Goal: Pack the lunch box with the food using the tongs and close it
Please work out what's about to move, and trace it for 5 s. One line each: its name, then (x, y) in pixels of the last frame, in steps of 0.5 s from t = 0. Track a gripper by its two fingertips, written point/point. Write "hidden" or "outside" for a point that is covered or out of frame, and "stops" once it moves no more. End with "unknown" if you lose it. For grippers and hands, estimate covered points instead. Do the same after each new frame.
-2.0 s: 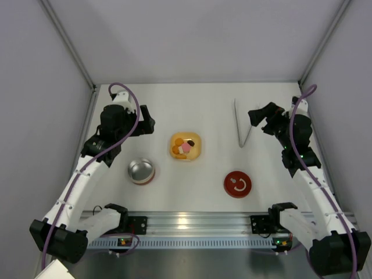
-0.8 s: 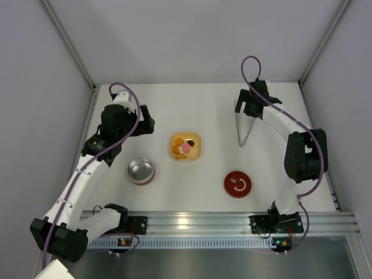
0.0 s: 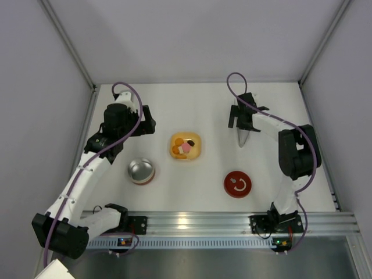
metal tongs: (244, 123) (244, 123) (244, 123) (244, 122) (244, 123) (244, 125) (244, 125) (244, 126) (236, 118) (226, 122) (206, 137)
robot's right gripper: (233, 127)/(251, 130) (232, 131)/(250, 133) (234, 131)/(251, 134) (236, 128)/(251, 130) (238, 129)/(248, 131) (236, 130)/(249, 132) (235, 132)/(249, 135) (237, 133)/(246, 135) (231, 124)/(241, 125) (223, 129)/(232, 128) (205, 145)/(213, 142)

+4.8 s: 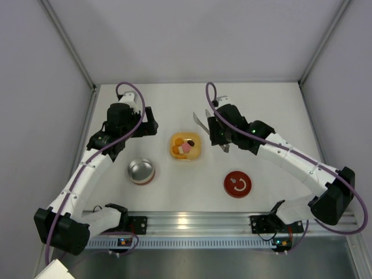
metal tongs: (212, 131) (195, 150) (194, 155) (193, 157) (190, 156) (179, 157) (168, 166) (161, 170) (160, 170) (177, 151) (194, 146)
white food piece: (181, 150) (181, 150) (181, 150) (181, 150) (178, 146) (164, 146) (148, 157) (141, 162) (134, 170) stops
robot's left gripper: (137, 126)/(158, 125) (137, 126)/(158, 125) (137, 126)/(158, 125) (137, 126)/(158, 125) (137, 126)/(158, 125) (137, 126)/(158, 125) (112, 129)/(132, 120) (101, 133)/(121, 122) (103, 135)/(122, 124) stops
robot's right gripper: (210, 138)/(219, 136) (194, 158)/(201, 155) (193, 165)/(198, 162) (193, 167)/(197, 164) (191, 163)/(194, 161) (180, 160)/(183, 158) (170, 173)/(173, 171) (162, 176)/(165, 173) (160, 179)/(166, 174) (173, 159)/(180, 155) (198, 154)/(206, 151)

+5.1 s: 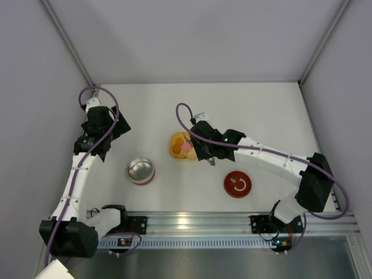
metal tongs: (199, 146) (201, 150) (201, 152) (201, 151) (186, 153) (171, 162) (162, 170) (173, 159) (192, 152) (196, 159) (196, 160)
black food piece: (191, 143) (191, 143) (191, 143) (192, 142) (172, 143) (152, 154) (141, 166) stops
robot's right gripper: (199, 154)/(206, 151) (201, 156)/(207, 154) (202, 157)/(207, 155) (203, 156)/(206, 155) (195, 150)/(198, 148) (168, 171)/(171, 169) (163, 178)/(168, 173) (166, 170)/(173, 165) (194, 160)/(201, 157) (197, 168)/(203, 164) (197, 170)/(203, 166)

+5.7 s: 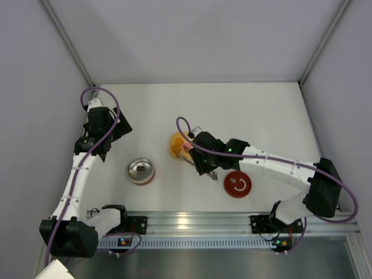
metal tongs: (196, 162) (198, 162) (197, 158) (187, 151) (169, 165) (166, 171) (165, 169) (175, 161) (195, 152) stops
orange oblong food piece: (183, 155) (185, 154) (184, 149) (173, 141) (150, 156) (147, 165) stops
robot's right gripper: (197, 170)/(204, 166) (199, 167)/(205, 164) (200, 166)/(203, 164) (190, 154)/(193, 152) (171, 173)/(174, 170) (168, 178)/(171, 176) (165, 177)/(171, 172) (176, 163)/(182, 158) (196, 159)/(204, 155) (195, 160)/(203, 157) (196, 161)/(202, 158)

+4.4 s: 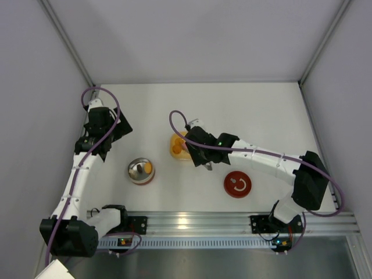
metal tongs: (195, 152) (195, 153) (196, 153) (191, 152) (166, 165) (162, 176) (160, 177) (170, 158) (184, 149) (188, 149) (188, 150)
pink round food piece: (187, 146) (187, 146) (187, 146) (178, 143) (148, 155) (144, 169) (144, 176) stops
robot's right gripper: (196, 160)/(204, 156) (196, 161)/(203, 158) (197, 161)/(202, 159) (195, 154)/(200, 151) (169, 171)/(173, 167) (163, 183)/(168, 179) (161, 185)/(168, 178) (166, 172)/(174, 166) (188, 156)/(196, 152) stops

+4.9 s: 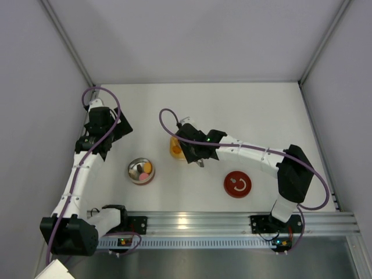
metal tongs: (188, 150) (189, 152) (188, 150) (189, 146) (167, 161) (160, 175) (163, 171) (186, 151) (190, 155) (190, 158) (189, 160)
orange round cookie: (179, 142) (180, 142) (179, 140) (178, 134) (149, 149) (143, 167) (144, 173) stops
robot's right gripper: (189, 157)/(196, 154) (189, 158)/(195, 155) (191, 156)/(195, 154) (193, 148)/(198, 146) (167, 168)/(171, 164) (162, 181)/(166, 177) (161, 181)/(169, 174) (187, 158)/(196, 154) (190, 163)/(198, 158) (190, 166)/(197, 162) (190, 168)/(197, 164)

